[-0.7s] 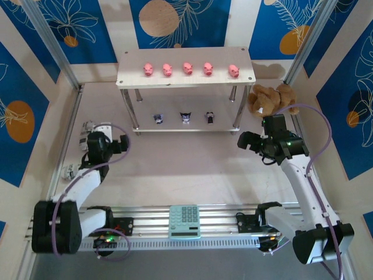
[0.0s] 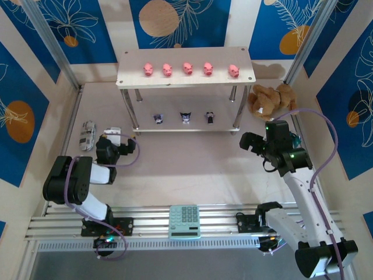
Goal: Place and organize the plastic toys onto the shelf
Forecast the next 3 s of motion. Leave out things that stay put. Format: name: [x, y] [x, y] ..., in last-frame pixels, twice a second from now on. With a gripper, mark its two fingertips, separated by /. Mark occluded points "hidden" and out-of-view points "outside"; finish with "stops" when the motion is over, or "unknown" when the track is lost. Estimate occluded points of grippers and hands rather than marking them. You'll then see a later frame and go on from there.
robot's right gripper: [246, 140]/[268, 147] [244, 142]/[265, 147] [250, 139]/[271, 144] [248, 136]/[268, 142] [244, 133]/[264, 136] [239, 132]/[258, 133] [239, 131]/[258, 132]

